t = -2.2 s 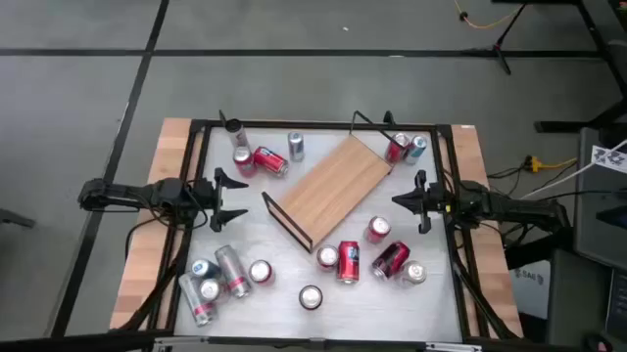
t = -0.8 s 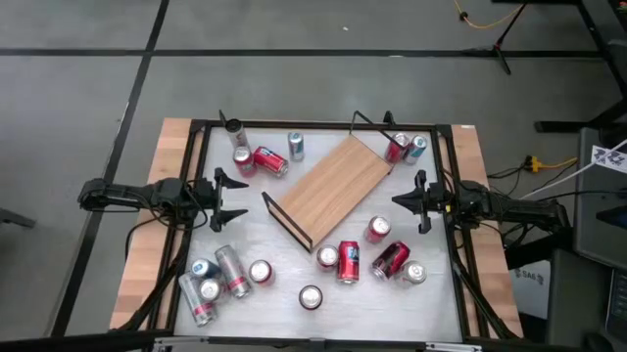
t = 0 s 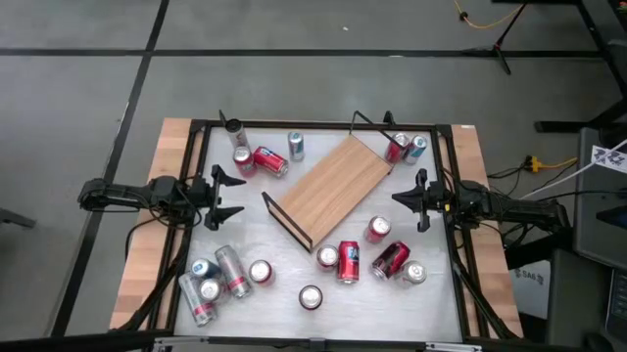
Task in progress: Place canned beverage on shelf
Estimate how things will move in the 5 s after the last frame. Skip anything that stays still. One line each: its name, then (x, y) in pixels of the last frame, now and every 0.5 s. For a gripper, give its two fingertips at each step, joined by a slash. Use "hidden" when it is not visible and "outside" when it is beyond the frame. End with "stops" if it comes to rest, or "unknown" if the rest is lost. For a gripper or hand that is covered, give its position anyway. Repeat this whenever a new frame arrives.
robot's left gripper: (247, 183)/(245, 208) (238, 167)/(236, 188) (254, 148)/(262, 164) (286, 116)/(303, 128) (291, 108)/(311, 117) (289, 122)/(309, 130) (289, 130)/(309, 136) (288, 133)/(307, 139) (288, 138)/(307, 144) (291, 139)/(305, 144) (303, 131)/(312, 138)

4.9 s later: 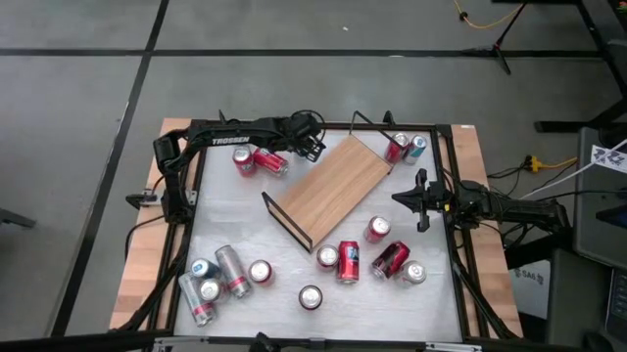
light blue slim can: hidden (324, 112) (343, 112) (353, 120) (350, 133) stops
robot's left gripper: (299, 136)/(309, 142) (320, 106)/(329, 114) (340, 103)/(348, 112) (347, 116)/(355, 125) (345, 123)/(353, 131) (345, 126)/(353, 135) (345, 125)/(354, 135) (347, 122)/(356, 133) (350, 125)/(356, 138) stops

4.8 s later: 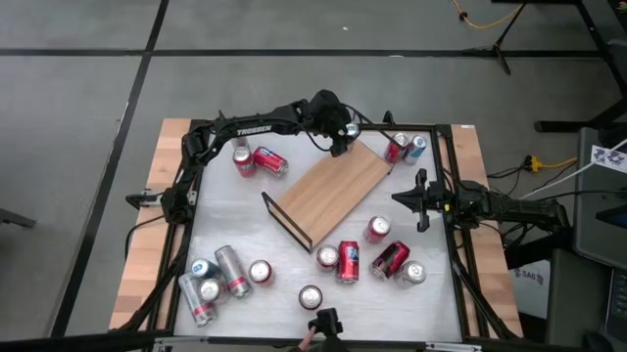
robot's left gripper: (349, 124)/(353, 138) (349, 124)/(353, 138) (351, 126)/(355, 140) (353, 122)/(357, 139) (351, 115)/(357, 132) (339, 103)/(346, 122) (264, 100)/(275, 118) (233, 108)/(247, 123) (230, 120)/(243, 134) (227, 121)/(241, 134) (232, 125)/(245, 139)

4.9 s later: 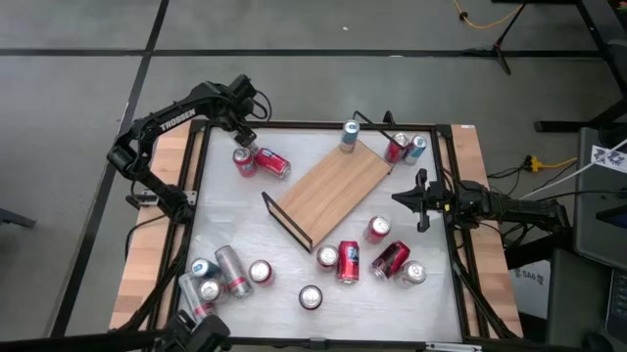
silver can with black top: (243, 139) (248, 142) (252, 144) (257, 146) stops
robot's left gripper: (232, 125)/(245, 138) (237, 128)/(250, 142) (247, 130)/(258, 145) (251, 125)/(263, 140) (249, 124)/(262, 137) (252, 127)/(264, 141) (253, 130)/(265, 144) (249, 138)/(261, 152) (251, 138)/(266, 149) stops

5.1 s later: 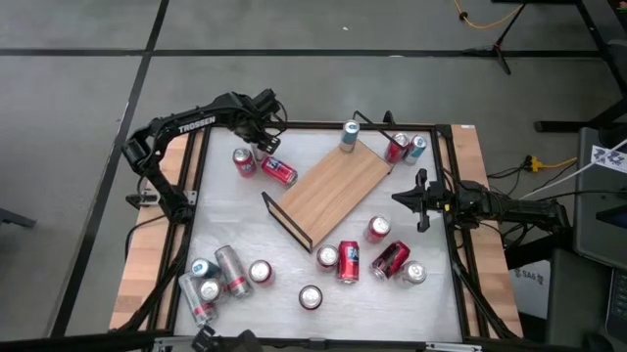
silver can with black top: (258, 146) (279, 129) (286, 164) (284, 176) (281, 189) (280, 194) stops
robot's left gripper: (254, 139)/(265, 146) (274, 119)/(282, 130) (282, 152)/(289, 165) (280, 173)/(287, 186) (276, 185)/(283, 198) (274, 185)/(282, 202) (275, 182)/(284, 199) (277, 177)/(286, 193) (266, 154)/(276, 170) (262, 149)/(270, 165) (267, 153)/(275, 168)
robot's right gripper: (392, 197)/(392, 197) (392, 197)/(392, 197) (392, 197)/(392, 197) (392, 197)/(392, 197) (392, 197)/(392, 197) (392, 197)/(392, 197) (392, 197)/(392, 197) (392, 197)/(392, 197) (397, 197)/(397, 197) (412, 172)/(413, 163) (425, 153)/(433, 142)

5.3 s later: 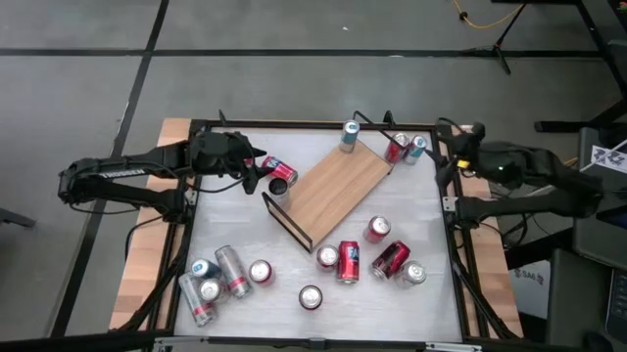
robot's right gripper: (424, 151)/(433, 138) (427, 149)/(436, 136) (424, 145)/(428, 131) (425, 144)/(424, 130) (426, 147)/(424, 134) (423, 144)/(423, 131) (422, 146)/(422, 127) (423, 148)/(422, 128) (422, 153)/(421, 134) (421, 157)/(420, 139) (420, 157)/(420, 139)

